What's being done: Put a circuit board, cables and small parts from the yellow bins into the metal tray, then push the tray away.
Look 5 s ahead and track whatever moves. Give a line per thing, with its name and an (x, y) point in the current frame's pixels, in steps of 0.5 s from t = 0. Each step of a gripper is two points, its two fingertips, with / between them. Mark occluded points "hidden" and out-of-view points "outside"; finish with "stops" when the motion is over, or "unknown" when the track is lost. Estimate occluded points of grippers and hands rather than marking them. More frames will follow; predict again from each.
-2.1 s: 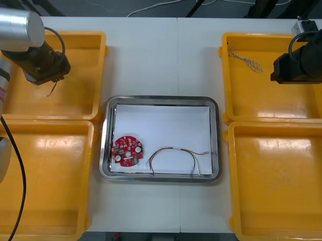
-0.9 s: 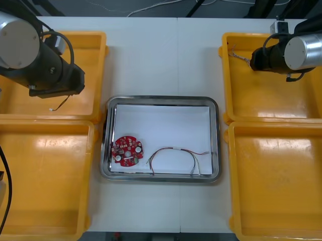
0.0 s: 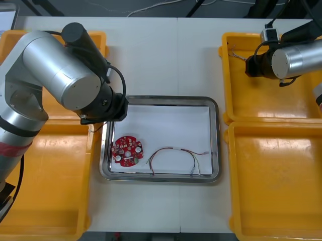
blue solenoid with wire: (107, 119) (117, 123) (118, 122) (120, 122) stops
twisted black-and-white cable bundle: (247, 61) (247, 61) (248, 64) (249, 69) (254, 79) (258, 88) (257, 95) stops
robot's left gripper: (116, 117)/(111, 117) (127, 122)/(122, 122) (128, 118)/(123, 119) (126, 116)/(122, 117) (127, 119)/(122, 120) (129, 120)/(123, 121) (136, 117)/(123, 119) (123, 109)/(109, 112) (108, 98)/(92, 102) (102, 83)/(86, 87) (84, 79)/(67, 79)
robot's right gripper: (247, 68)/(262, 67) (252, 69)/(255, 69) (254, 69)/(254, 69) (258, 77)/(258, 77) (261, 80)/(261, 80) (274, 88)/(274, 88) (277, 93)/(289, 87) (271, 91)/(280, 80) (259, 101)/(264, 87) (257, 100)/(262, 87) (257, 105)/(262, 93)

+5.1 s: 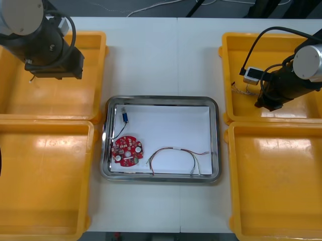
twisted black-and-white cable bundle: (257, 95) (257, 95) (258, 95) (262, 92) (258, 87) (232, 86) (194, 93) (177, 110) (176, 121) stops
robot's left gripper: (80, 77)/(64, 78) (53, 70)/(36, 67) (40, 71)/(23, 68) (55, 71)/(40, 65) (58, 76)/(43, 72) (55, 81)/(41, 77) (53, 73)/(40, 70) (52, 62)/(38, 60) (52, 61)/(39, 59) (54, 69)/(42, 64) (54, 66)/(42, 61)
robot's right gripper: (256, 105)/(261, 93) (255, 105)/(260, 92) (258, 98)/(258, 98) (264, 95)/(264, 94) (273, 84)/(273, 84) (249, 84)/(249, 84) (196, 94)/(196, 94) (181, 111)/(181, 111) (179, 122)/(179, 122) (179, 130)/(178, 116) (186, 122)/(185, 107)

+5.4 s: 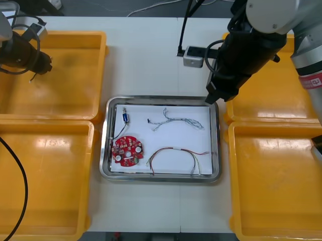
robot's left gripper: (50, 68)/(38, 63) (47, 69)/(34, 64) (46, 71)/(33, 66) (48, 79)/(36, 75) (38, 79)/(26, 76) (32, 81)/(19, 77) (28, 84)/(16, 80) (30, 86)/(18, 83) (38, 85)/(26, 82) (37, 81)/(24, 76) (39, 81)/(27, 77)
robot's right gripper: (207, 103)/(210, 89) (228, 83)/(239, 74) (248, 89)/(264, 88) (258, 114)/(276, 116) (274, 131)/(293, 135) (292, 151)/(312, 155) (294, 152)/(314, 156) (292, 150)/(312, 152) stops

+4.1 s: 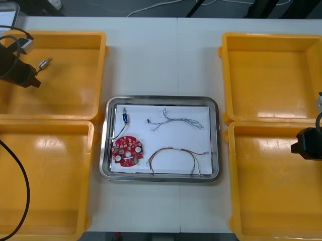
silver solenoid with wire: (41, 68) (41, 68) (41, 68) (42, 68) (43, 68) (45, 73) (46, 79) (47, 82) (47, 85) stops
robot's left gripper: (39, 85)/(27, 81) (37, 79)/(24, 75) (39, 83)/(27, 78) (37, 85)/(27, 81) (35, 84)/(34, 84) (39, 90)/(38, 90) (40, 99)/(40, 98) (42, 104)/(39, 103) (48, 105)/(37, 101) (53, 91)/(40, 86) (56, 84)/(44, 80)

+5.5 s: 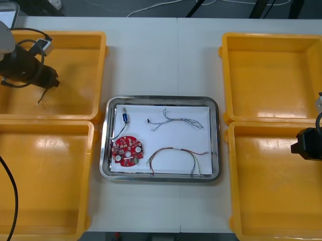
silver solenoid with wire: (48, 86) (49, 87) (49, 86) (53, 85) (75, 91) (97, 97) (121, 106) (132, 118) (139, 120) stops
robot's left gripper: (58, 84)/(46, 80) (57, 84)/(47, 80) (55, 85)/(51, 83) (55, 82)/(51, 81) (68, 78)/(63, 77) (99, 84)/(93, 84) (124, 101)/(119, 101) (137, 111)/(131, 111) (144, 115)/(139, 114) (141, 117)/(137, 117) (147, 116)/(134, 115)

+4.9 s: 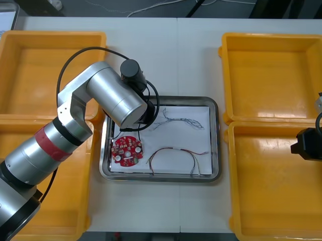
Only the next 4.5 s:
robot's left gripper: (145, 117)/(133, 116) (149, 116)/(135, 115) (150, 118)/(135, 117) (139, 113)/(124, 112) (105, 96)/(88, 97) (74, 81)/(56, 84) (48, 91)/(30, 90) (39, 107)/(22, 108) (36, 115)/(19, 116) (37, 115)/(19, 115)
robot's right gripper: (292, 151)/(312, 153) (292, 151)/(312, 153) (292, 151)/(312, 153) (292, 151)/(312, 153) (292, 151)/(312, 153) (292, 152)/(312, 154) (275, 157)/(294, 157) (242, 155)/(258, 150) (221, 166)/(235, 155) (191, 174)/(196, 155)

